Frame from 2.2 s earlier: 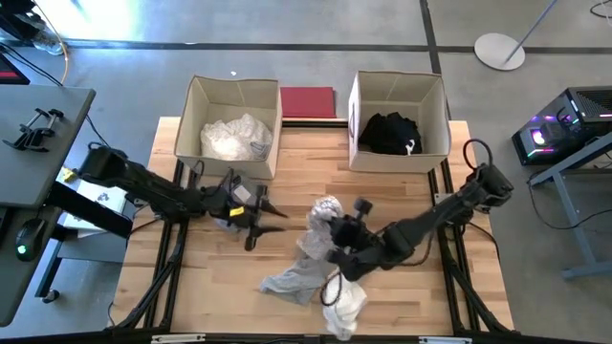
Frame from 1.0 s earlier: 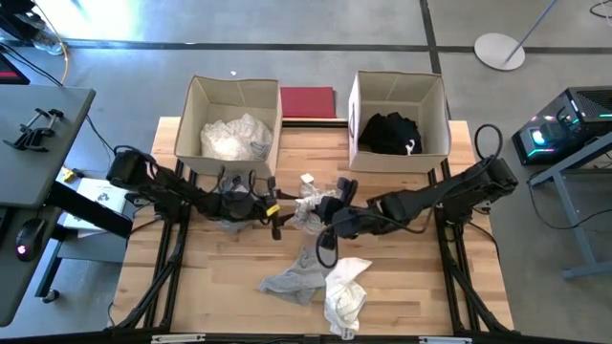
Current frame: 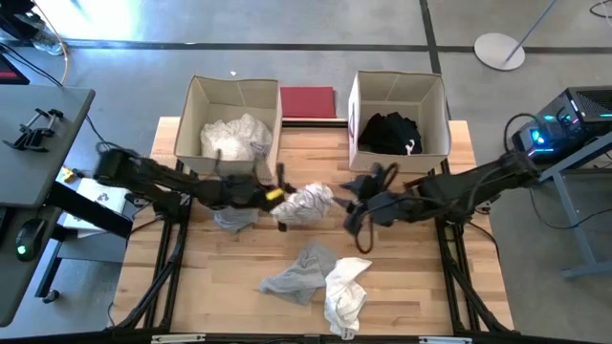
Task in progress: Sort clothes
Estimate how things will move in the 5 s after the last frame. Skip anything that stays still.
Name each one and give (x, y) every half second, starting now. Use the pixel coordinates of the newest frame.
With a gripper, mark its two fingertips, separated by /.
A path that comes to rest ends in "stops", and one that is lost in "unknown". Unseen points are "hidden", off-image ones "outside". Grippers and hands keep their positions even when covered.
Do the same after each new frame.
patterned white garment: (303, 204) (277, 160) (251, 115) (250, 115) (248, 118) stops
light gray garment: (300, 276) (300, 276) (300, 276) (300, 276) (300, 276) (300, 276) (299, 271) (299, 249) (297, 219) (285, 194) (272, 170)
robot's left gripper: (313, 193)/(313, 194) (239, 84)/(239, 85) (238, 92)/(240, 94) (227, 106)/(239, 114) (244, 120)/(252, 134) (267, 178)/(267, 197) (269, 197)/(269, 215) (285, 218)/(282, 236) (303, 223)/(300, 241) (308, 226)/(308, 227) (277, 173)/(277, 173)
robot's right gripper: (334, 197)/(340, 186) (344, 187)/(353, 177) (340, 197)/(348, 186) (340, 192)/(348, 181) (335, 218)/(341, 206) (308, 270)/(307, 259) (310, 253)/(310, 252) (306, 234)/(306, 233) (294, 225)/(294, 225) (297, 230)/(297, 225) (314, 198)/(320, 188)

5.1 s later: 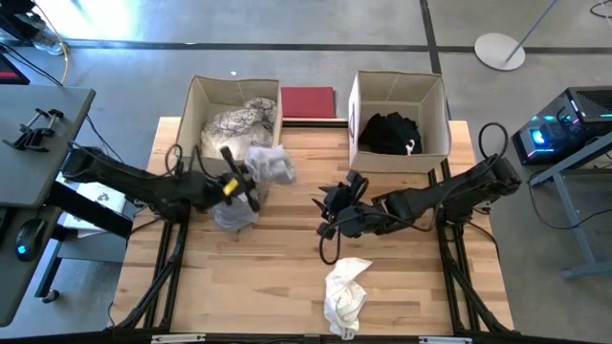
light gray garment: (270, 165) (255, 131) (251, 120) (254, 127) (254, 129) (254, 130) (255, 130) (253, 137) (251, 133) (249, 135) (248, 137)
robot's left gripper: (271, 163)/(271, 163) (255, 123)/(255, 123) (243, 106)/(243, 106) (250, 131)/(250, 131) (246, 122)/(251, 127) (244, 109)/(251, 116) (255, 127)/(258, 130) (249, 121)/(250, 122) (242, 114)/(244, 116) (233, 113)/(237, 118) (236, 118)/(244, 127)
robot's right gripper: (314, 199)/(319, 189) (314, 201)/(319, 192) (314, 201)/(319, 191) (314, 201)/(319, 192) (314, 201)/(319, 191) (313, 199)/(318, 190) (312, 202)/(317, 193) (312, 202)/(317, 193) (314, 224)/(317, 214) (319, 238)/(321, 228) (319, 237)/(321, 227)

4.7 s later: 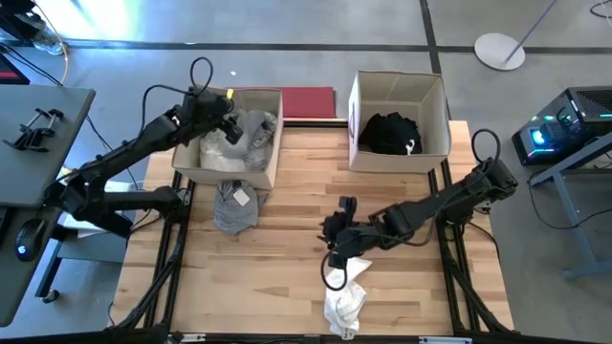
plain white garment: (344, 296) (344, 296) (344, 296) (344, 298) (344, 298) (333, 285) (311, 257) (292, 225) (296, 203) (308, 204) (309, 202)
robot's left gripper: (229, 108)/(238, 116) (237, 127)/(244, 134) (241, 120)/(245, 125) (252, 118)/(256, 125) (272, 138)/(273, 147) (273, 144)/(274, 153) (287, 174)/(287, 182) (284, 218)/(282, 225) (295, 198)/(296, 213) (303, 194)/(305, 215) (316, 206)/(316, 220)
robot's right gripper: (319, 236)/(321, 226) (319, 237)/(321, 227) (326, 250)/(328, 240) (339, 298)/(339, 288) (345, 302)/(344, 296) (348, 290)/(348, 289) (321, 244)/(321, 244) (306, 208)/(306, 208) (303, 204)/(303, 204) (303, 208)/(303, 208) (302, 210)/(302, 210)

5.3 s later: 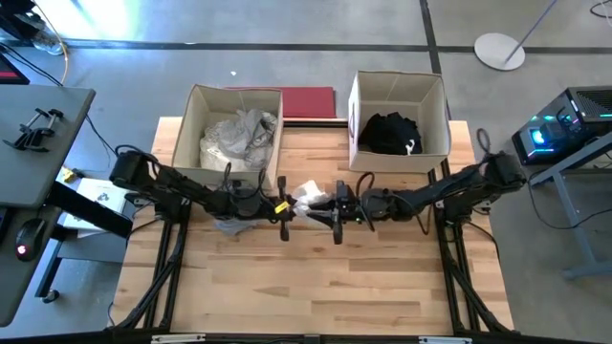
plain white garment: (309, 201) (270, 155) (216, 106) (233, 127) stops
gray garment with white tag: (237, 206) (237, 206) (237, 206) (237, 207) (237, 208) (237, 208) (237, 208) (237, 208) (240, 210) (248, 213) (265, 218)
robot's left gripper: (314, 206)/(314, 207) (276, 155)/(276, 155) (221, 101)/(222, 101) (239, 127)/(241, 129) (233, 120)/(243, 131) (229, 126)/(240, 140) (252, 169)/(256, 188) (250, 208)/(251, 228) (240, 212)/(243, 231) (240, 210)/(243, 230) (238, 206)/(242, 225)
robot's right gripper: (307, 213)/(308, 208) (322, 209)/(324, 198) (321, 210)/(324, 200) (321, 210)/(324, 200) (321, 211)/(324, 200) (321, 207)/(325, 197) (307, 236)/(306, 223) (270, 242)/(270, 229) (248, 230)/(251, 212) (251, 218)/(253, 212) (284, 231)/(284, 231)

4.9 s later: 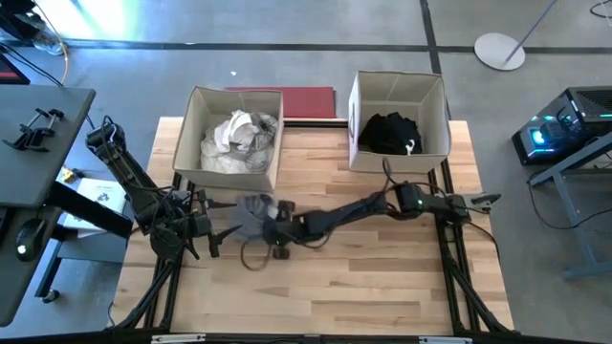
gray garment with white tag: (254, 216) (299, 223) (308, 224) (296, 239) (299, 242) (288, 224) (236, 140) (219, 102) (239, 127) (242, 138) (243, 140)
robot's left gripper: (238, 206)/(242, 225) (239, 207)/(243, 227) (260, 214)/(264, 233) (289, 217)/(289, 237) (297, 228)/(295, 240) (278, 201)/(279, 202) (196, 100)/(196, 101) (187, 26)/(188, 26) (235, 90)/(235, 91) (238, 132)/(238, 133) (248, 143)/(250, 145)
robot's right gripper: (272, 230)/(272, 229) (326, 224)/(326, 224) (303, 216)/(303, 216) (291, 227)/(291, 227) (286, 233)/(286, 230) (304, 226)/(304, 216) stops

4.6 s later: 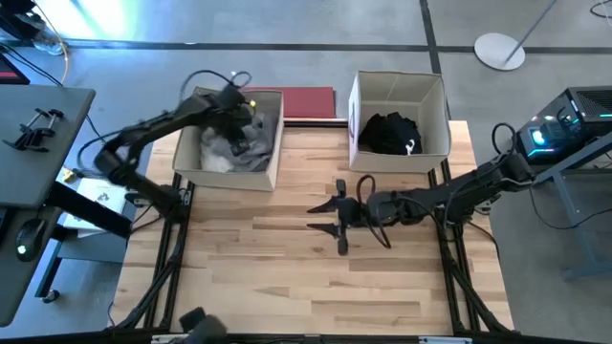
gray garment with white tag: (242, 140) (244, 140) (244, 140) (244, 140) (244, 140) (244, 140) (245, 146) (247, 161) (254, 151) stops
beige fabric bin: (230, 139) (230, 139) (230, 139) (230, 139) (230, 139) (230, 139) (232, 147) (235, 166) (247, 157) stops
robot's left gripper: (241, 137)/(241, 138) (248, 139)/(250, 143) (240, 111)/(246, 122) (241, 151)/(240, 165) (242, 167)/(241, 175) (241, 160)/(241, 165) (243, 170)/(241, 183) (250, 198)/(250, 199) (268, 181)/(268, 181) (271, 180)/(269, 185) (261, 172)/(260, 186)
robot's right gripper: (307, 224)/(307, 213) (308, 225)/(308, 214) (308, 226)/(308, 215) (308, 226)/(308, 215) (312, 241)/(311, 230) (313, 243)/(312, 231) (313, 243)/(312, 231) (313, 242)/(312, 231) (313, 240)/(312, 229) (345, 193)/(348, 184) (367, 163)/(372, 150)

